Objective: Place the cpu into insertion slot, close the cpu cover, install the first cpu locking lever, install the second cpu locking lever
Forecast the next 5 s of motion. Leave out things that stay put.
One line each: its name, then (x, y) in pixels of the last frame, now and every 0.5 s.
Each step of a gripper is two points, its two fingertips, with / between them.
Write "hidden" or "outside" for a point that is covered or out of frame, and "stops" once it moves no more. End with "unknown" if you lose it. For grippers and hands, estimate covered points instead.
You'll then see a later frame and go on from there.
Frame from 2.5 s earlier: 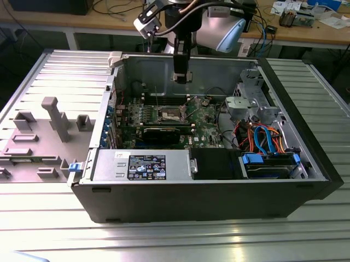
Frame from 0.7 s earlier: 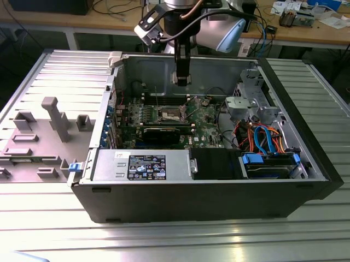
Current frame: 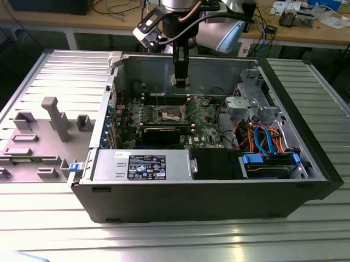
silver CPU chip: (180, 80) (179, 82) (178, 83) (177, 84) (177, 84) (177, 84) (177, 85) (177, 86) (176, 88) (176, 89) (175, 92)
gripper: (180, 87)/(180, 76) (180, 89)/(179, 78) (178, 90)/(177, 79) (178, 91)/(177, 80) (177, 90)/(177, 80) (177, 90)/(176, 80) (177, 90)/(176, 80) (177, 92)/(176, 81) (177, 94)/(176, 83) (176, 96)/(176, 85) (175, 98)/(175, 87)

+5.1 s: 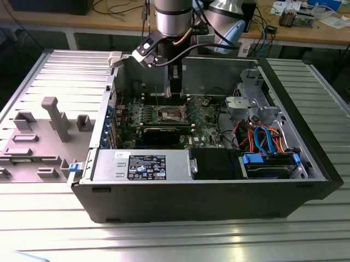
silver CPU chip: (175, 92) (175, 94) (174, 96) (174, 96) (174, 96) (174, 96) (174, 97) (174, 97) (174, 99) (174, 101) (173, 103)
gripper: (175, 98)/(175, 88) (175, 100)/(174, 90) (175, 101)/(174, 91) (175, 102)/(174, 91) (175, 102)/(174, 92) (174, 103)/(173, 92) (174, 103)/(173, 93) (174, 103)/(173, 93) (174, 104)/(173, 93) (174, 107)/(173, 97) (174, 109)/(173, 99)

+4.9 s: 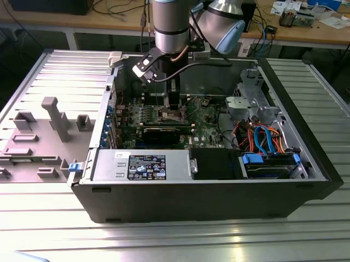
silver CPU chip: (173, 103) (173, 104) (173, 105) (173, 106) (173, 106) (173, 107) (172, 109) (171, 110) stops
gripper: (174, 109)/(173, 99) (173, 111)/(173, 101) (173, 112)/(173, 101) (173, 112)/(173, 101) (173, 112)/(173, 101) (173, 113)/(173, 103) (172, 115)/(172, 105) (172, 117)/(171, 107) stops

